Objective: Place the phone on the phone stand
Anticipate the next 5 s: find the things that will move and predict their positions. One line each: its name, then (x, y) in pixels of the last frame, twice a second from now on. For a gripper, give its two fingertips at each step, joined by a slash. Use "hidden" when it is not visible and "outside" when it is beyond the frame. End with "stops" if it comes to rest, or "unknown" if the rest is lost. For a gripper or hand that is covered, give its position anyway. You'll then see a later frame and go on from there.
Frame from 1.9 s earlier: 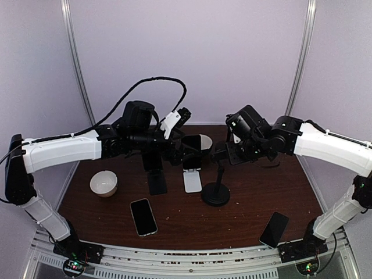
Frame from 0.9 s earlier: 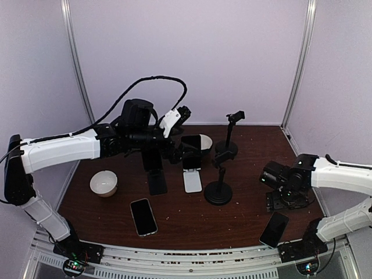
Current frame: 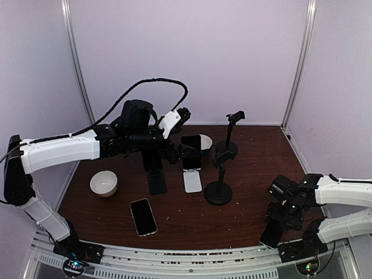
black smartphone: (273, 230) (267, 224) (259, 208) (260, 208) (260, 208) (259, 207) (255, 196) (244, 168) (238, 148) (247, 166) (257, 184)
left gripper: (195, 149)/(192, 153) (194, 149)/(191, 153) (194, 150)/(191, 154) (193, 151)/(190, 154) (192, 151)/(189, 155) (192, 152)/(189, 156) (197, 153)/(193, 157) (204, 152)/(200, 157) (211, 152)/(207, 157) (216, 157)/(213, 162) (222, 162)/(218, 166)
right gripper: (267, 220)/(285, 228) (258, 213)/(278, 215) (249, 189)/(269, 190) (249, 198)/(270, 200) (249, 207)/(271, 208) (249, 206)/(269, 205) (247, 197)/(264, 197) (233, 177)/(250, 176) (224, 163)/(242, 161) (236, 175)/(253, 174) (247, 187)/(265, 186)

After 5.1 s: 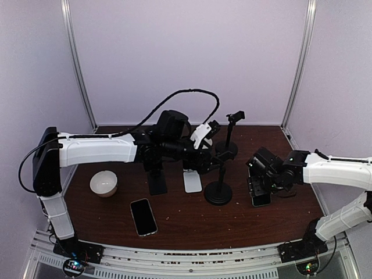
black smartphone: (259, 187) (258, 191) (257, 198) (254, 208) stops
right gripper: (249, 189)/(267, 188) (248, 192)/(266, 191) (246, 199)/(265, 196) (243, 210)/(262, 206) (239, 206)/(257, 202) (235, 169)/(240, 175) (228, 160)/(232, 164) (229, 160)/(233, 164) (230, 159)/(234, 164) (235, 158)/(238, 162) (238, 159)/(241, 163)

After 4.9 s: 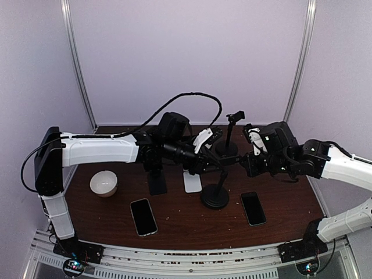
left gripper: (224, 166)/(221, 170) (224, 166)/(221, 170) (222, 169)/(219, 173) (233, 159)/(229, 164) (233, 160)/(229, 164) (229, 164)/(226, 168) (229, 165)/(226, 169) (230, 164)/(227, 169) (229, 163)/(226, 167) stops
right gripper: (238, 159)/(241, 163) (237, 159)/(240, 163) (237, 159)/(240, 163) (237, 159)/(240, 163) (238, 158)/(240, 163) (238, 158)/(241, 162) (241, 157)/(244, 161) (246, 157)/(247, 161) (244, 156)/(246, 160) (240, 156)/(243, 160) (240, 156)/(243, 160)

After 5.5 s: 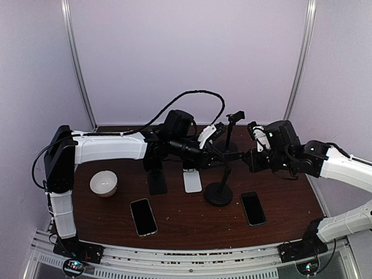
black smartphone: (253, 208) (253, 208) (253, 208) (253, 208) (253, 208) (253, 208) (253, 208) (253, 208) (253, 208) (253, 208) (257, 191)
black round-base phone stand: (222, 180) (222, 180) (222, 181) (222, 181) (223, 189) (223, 192) stops
left gripper: (227, 162)/(224, 166) (226, 162)/(223, 166) (226, 163)/(223, 167) (226, 163)/(223, 167) (224, 169)/(221, 173) (223, 172)/(220, 176) (221, 176)/(218, 181) (218, 166)/(216, 170) (217, 163)/(214, 167) (215, 161)/(212, 164) (216, 155)/(213, 158)
right gripper: (241, 155)/(243, 160) (239, 157)/(241, 162) (237, 159)/(239, 164) (235, 162)/(237, 167) (239, 162)/(241, 166) (248, 159)/(250, 163) (252, 191)/(255, 199) (244, 208)/(262, 209) (242, 213)/(263, 210) (242, 213)/(262, 209) (249, 198)/(265, 195)

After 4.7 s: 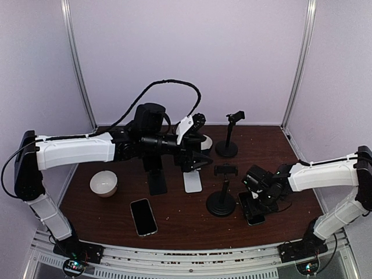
black smartphone: (252, 208) (262, 175) (257, 140) (241, 130) (236, 132) (233, 134) (233, 132) (229, 143) (219, 142) (217, 143) (223, 149)
left gripper: (213, 160)/(211, 163) (218, 149)/(215, 153) (231, 128)/(228, 133) (234, 125)/(232, 129) (235, 121)/(233, 123) (235, 117)/(233, 119) (235, 119)/(233, 121) (231, 130)/(228, 133) (220, 130)/(218, 133) (218, 132)/(216, 134) (225, 138)/(223, 141)
right gripper: (244, 212)/(260, 208) (253, 185)/(270, 183) (245, 156)/(263, 156) (229, 147)/(249, 147) (225, 150)/(244, 149) (223, 154)/(242, 150) (224, 153)/(243, 149) (230, 153)/(243, 155) (230, 172)/(239, 176) (230, 182)/(237, 185) (232, 177)/(238, 180)

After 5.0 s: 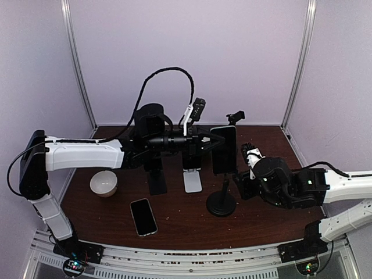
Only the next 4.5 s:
black smartphone: (224, 150) (228, 148) (229, 147) (227, 148) (225, 161) (225, 169) (222, 170) (218, 169) stops
black round-base phone stand: (223, 192) (224, 192) (224, 192) (224, 192) (222, 190) (217, 190) (214, 192) stops
left gripper: (226, 139)/(223, 141) (229, 137)/(227, 139) (230, 136)/(228, 138) (228, 137)/(226, 139) (229, 151)/(226, 153) (229, 161)/(226, 163) (225, 161)/(222, 163) (220, 161)/(218, 163) stops
right gripper: (233, 177)/(238, 180) (234, 175)/(239, 178) (235, 174)/(240, 177) (235, 174)/(240, 177) (235, 173)/(240, 177) (239, 171)/(244, 175) (239, 168)/(242, 172) (233, 166)/(236, 170) (230, 165)/(233, 169) (225, 165)/(229, 169)

